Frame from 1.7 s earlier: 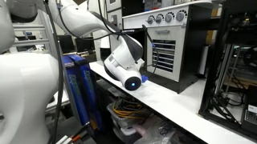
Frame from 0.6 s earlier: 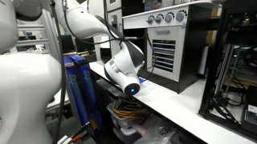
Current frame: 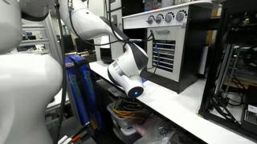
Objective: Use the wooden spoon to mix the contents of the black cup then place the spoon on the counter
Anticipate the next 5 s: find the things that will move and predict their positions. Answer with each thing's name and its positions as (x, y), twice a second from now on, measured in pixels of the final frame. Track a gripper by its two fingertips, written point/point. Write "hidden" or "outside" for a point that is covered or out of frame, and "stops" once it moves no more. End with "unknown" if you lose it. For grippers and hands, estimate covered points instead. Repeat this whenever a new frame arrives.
gripper: (126, 60)/(124, 61) (124, 64)/(122, 64) (125, 63)/(123, 63) (127, 61)/(125, 62) (125, 63)/(124, 63) (125, 63)/(124, 63) (126, 62)/(125, 63) (127, 62)/(125, 62) (126, 60)/(125, 60) (125, 54)/(124, 54) (125, 51)/(123, 51)

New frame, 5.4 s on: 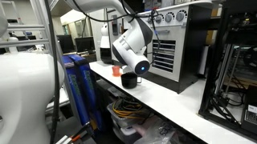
wooden spoon: (126, 51) (125, 48) (124, 46) (121, 43) (119, 41) (117, 44) (115, 49) (113, 55) (122, 59) (134, 67) (142, 76)
gripper: (125, 49)/(123, 49) (125, 47)/(123, 47) (124, 44)/(123, 44) (122, 40)/(120, 41) (119, 38)/(117, 38) (114, 40)/(112, 40) (110, 44)/(108, 44) (109, 50)/(107, 51) (119, 53)/(117, 53) (133, 60)/(131, 60) (140, 65)/(138, 65)

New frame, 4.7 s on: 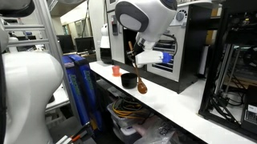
wooden spoon: (137, 70) (145, 79) (153, 88) (160, 97) (165, 98) (167, 98) (164, 98) (161, 100) (161, 102) stops
gripper: (136, 62)/(134, 63) (142, 67)/(140, 67) (149, 77)/(147, 78) (156, 86)/(153, 87) (159, 90)/(157, 91) (160, 90)/(158, 91) (158, 89)/(156, 90) (153, 93)/(152, 94) (154, 95)/(152, 96) (159, 94)/(151, 98) (158, 85)/(147, 90)

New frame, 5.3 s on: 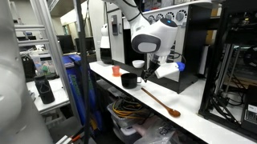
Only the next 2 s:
gripper: (158, 78)/(146, 82) (152, 63)/(139, 67) (144, 47)/(130, 49) (137, 39)/(123, 40) (131, 49)/(118, 47)

